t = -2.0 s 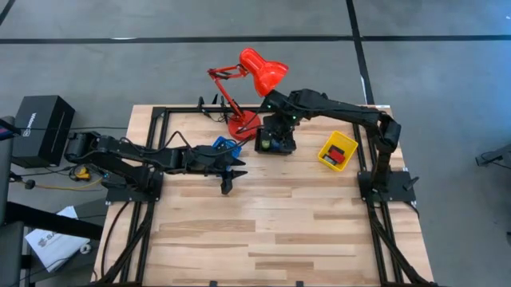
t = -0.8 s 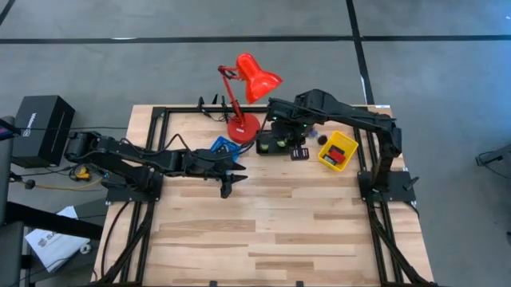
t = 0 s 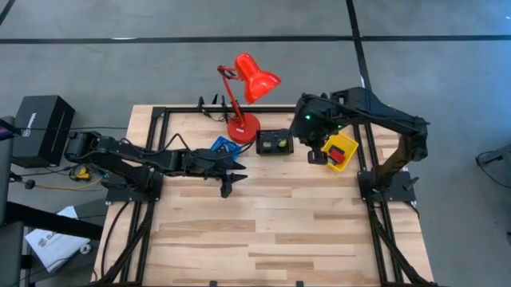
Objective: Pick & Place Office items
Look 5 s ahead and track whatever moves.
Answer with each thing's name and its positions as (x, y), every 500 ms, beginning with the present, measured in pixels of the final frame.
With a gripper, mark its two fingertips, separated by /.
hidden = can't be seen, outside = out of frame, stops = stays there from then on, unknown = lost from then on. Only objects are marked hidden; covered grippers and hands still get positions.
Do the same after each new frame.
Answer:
robot's right gripper: (302, 142)/(302, 142) (304, 152)/(304, 152) (309, 165)/(309, 165) (310, 153)/(310, 153) (317, 142)/(316, 137) (321, 144)/(315, 134) (328, 146)/(323, 136) (330, 155)/(325, 144) (320, 151)/(317, 140) (322, 139)/(320, 128) (328, 142)/(321, 133)

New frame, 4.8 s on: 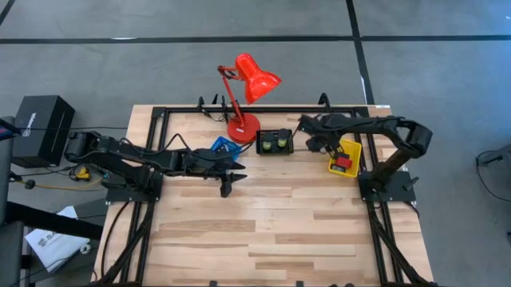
robot's right gripper: (329, 142)/(323, 132) (323, 146)/(316, 136) (323, 145)/(315, 137) (320, 148)/(311, 140) (320, 151)/(312, 142) (318, 148)/(311, 139) (320, 143)/(312, 135) (320, 142)/(312, 135) (315, 139)/(310, 133) (315, 144)/(311, 137) (313, 139)/(312, 130)

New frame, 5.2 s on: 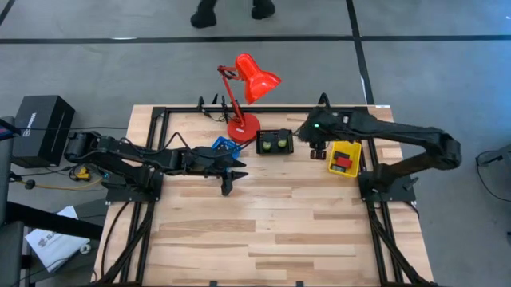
robot's right gripper: (308, 138)/(309, 129) (285, 140)/(286, 139) (286, 140)/(286, 139) (284, 147)/(284, 147) (293, 148)/(293, 148) (294, 147)/(294, 147) (289, 145)/(289, 145) (281, 139)/(281, 139) (278, 149)/(279, 147) (283, 154)/(284, 146) (285, 153)/(286, 144)

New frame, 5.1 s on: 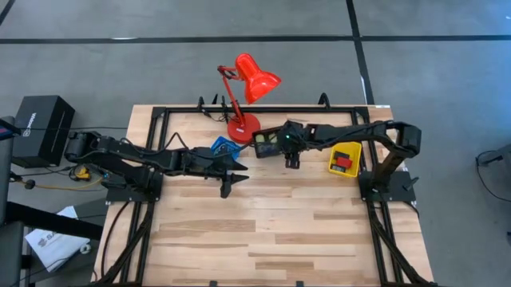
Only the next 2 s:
robot's left gripper: (248, 170)/(249, 177) (248, 171)/(248, 178) (226, 161)/(227, 169) (206, 154)/(207, 162) (202, 156)/(203, 164)
robot's right gripper: (284, 153)/(286, 143) (283, 149)/(284, 140) (292, 147)/(292, 147) (306, 149)/(306, 148) (313, 154)/(313, 154)

